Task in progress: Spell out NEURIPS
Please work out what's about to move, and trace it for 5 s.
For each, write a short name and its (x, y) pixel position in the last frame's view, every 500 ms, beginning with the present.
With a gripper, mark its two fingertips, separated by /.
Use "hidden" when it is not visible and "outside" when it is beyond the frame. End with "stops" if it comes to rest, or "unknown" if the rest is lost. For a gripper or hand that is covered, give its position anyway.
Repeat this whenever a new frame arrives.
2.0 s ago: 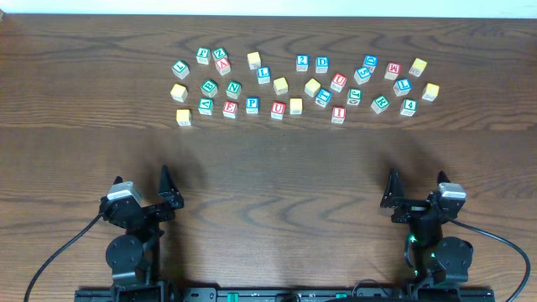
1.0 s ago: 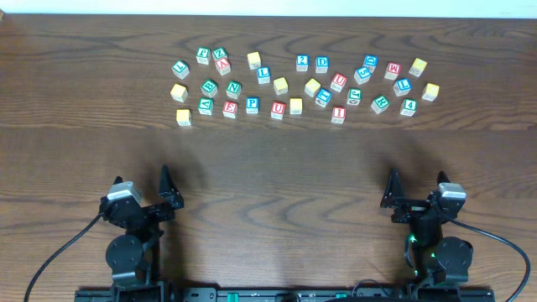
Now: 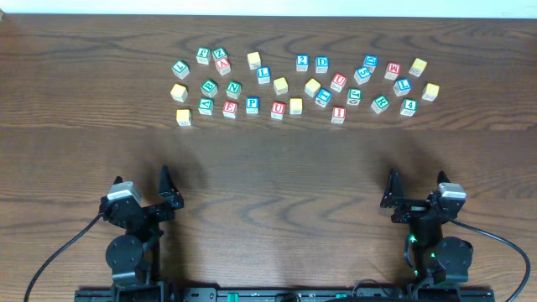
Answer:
robot's left gripper: (122, 179)/(164, 168) (122, 179)/(164, 168) (122, 179)/(164, 168) (122, 179)/(164, 168) (122, 179)/(164, 168) (122, 179)/(164, 168) (118, 176)/(161, 165) (96, 150)/(144, 137) (100, 107)/(150, 97) (119, 70)/(166, 65) (188, 56)/(227, 62)
robot's right gripper: (394, 169)/(438, 172) (394, 169)/(438, 172) (394, 169)/(438, 172) (395, 169)/(439, 173) (396, 169)/(439, 173) (395, 169)/(442, 170) (409, 159)/(460, 161) (416, 155)/(470, 157) (410, 113)/(463, 112) (388, 79)/(434, 77) (370, 81)/(409, 83)

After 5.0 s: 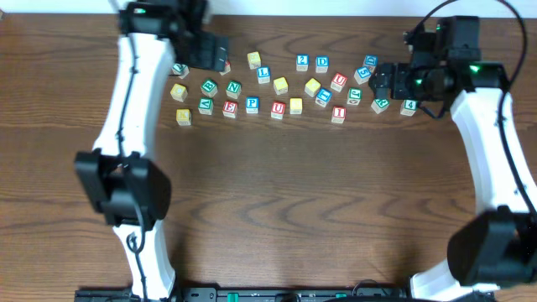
green N letter block: (233, 89) (233, 89) (233, 89) (233, 89) (234, 90) (234, 91) (232, 96) (225, 108) (219, 120) (220, 130) (230, 136)
robot's left gripper: (188, 56)/(227, 62) (220, 62)/(249, 70) (226, 73)/(247, 78) (227, 79)/(246, 83) (228, 84)/(242, 86) (230, 86)/(240, 87) (230, 88)/(238, 88) (216, 65)/(227, 66) (205, 102)/(217, 102) (219, 127)/(229, 128) (227, 142)/(236, 143)
robot's right gripper: (370, 81)/(409, 83) (362, 85)/(395, 87) (363, 89)/(395, 91) (363, 91)/(394, 94) (363, 92)/(394, 94) (364, 92)/(396, 95) (364, 92)/(397, 95) (366, 92)/(401, 95) stops

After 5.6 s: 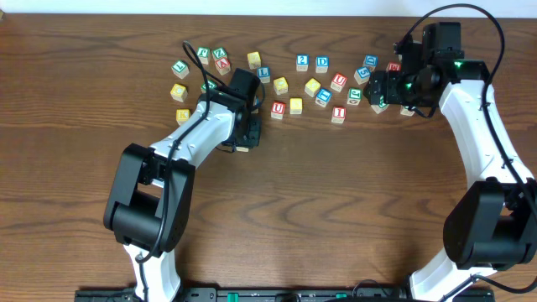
robot's left gripper: (239, 138)/(248, 139) (238, 140)/(248, 140) (237, 140)/(249, 141) (234, 133)/(253, 135) (206, 106)/(228, 105) (170, 97)/(193, 93) (169, 100)/(192, 97) (169, 106)/(192, 102) stops
robot's right gripper: (366, 91)/(402, 93) (366, 91)/(402, 93) (366, 91)/(402, 93) (366, 91)/(402, 93) (365, 91)/(403, 93) (364, 87)/(401, 91) (349, 89)/(385, 92) (331, 102)/(366, 103) (319, 96)/(353, 95) (312, 87)/(344, 88) (295, 89)/(326, 88)

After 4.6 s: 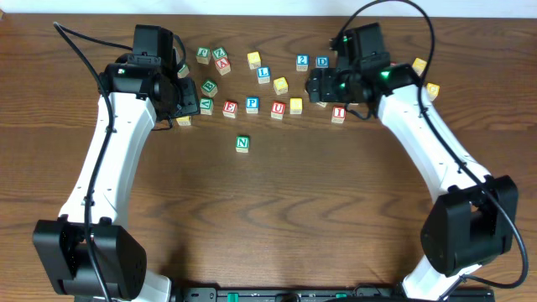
red E letter block: (230, 109) (230, 109) (230, 109) (230, 109) hidden hidden hidden hidden hidden (268, 153) (265, 149)
robot's left gripper: (170, 107)/(193, 103) (171, 103)/(193, 100) (205, 96)/(226, 95) (220, 104)/(242, 104) (222, 105)/(239, 105) (225, 108)/(236, 107) (224, 106)/(235, 106) (227, 101)/(238, 101) (265, 129)/(277, 131) (264, 149)/(275, 150) (259, 144)/(270, 145)
robot's right gripper: (306, 86)/(337, 86) (295, 88)/(327, 88) (316, 88)/(350, 91) (329, 91)/(365, 95) (329, 91)/(366, 95) (329, 92)/(366, 95) (329, 91)/(366, 95) (354, 85)/(390, 92) (364, 85)/(401, 94) stops

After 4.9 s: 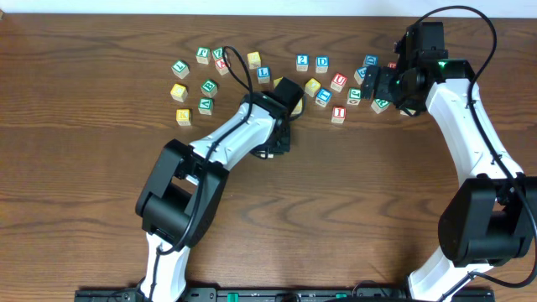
robot's left gripper: (261, 146)/(272, 147) (255, 141)/(266, 141) (255, 141)/(266, 141) (253, 141)/(268, 141) (252, 142)/(267, 143) (251, 128)/(266, 129) (266, 70)/(285, 73) (268, 86)/(286, 90) (272, 101)/(289, 105) (271, 105)/(288, 109) (274, 106)/(284, 108)

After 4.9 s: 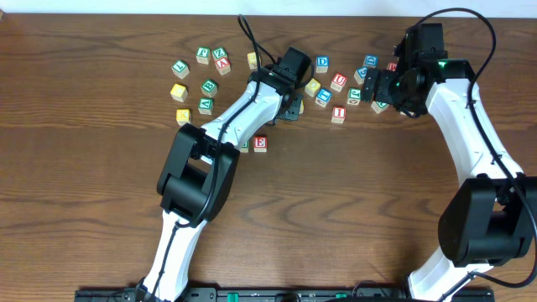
red U letter block: hidden hidden (275, 131) (276, 141) (282, 145) (277, 146) stops
robot's left gripper: (274, 106)/(285, 109) (274, 108)/(283, 110) (271, 126)/(281, 127) (273, 138)/(283, 138) (277, 141)/(287, 142) (273, 142)/(283, 143) (272, 142)/(282, 143) (269, 145)/(282, 145) stops

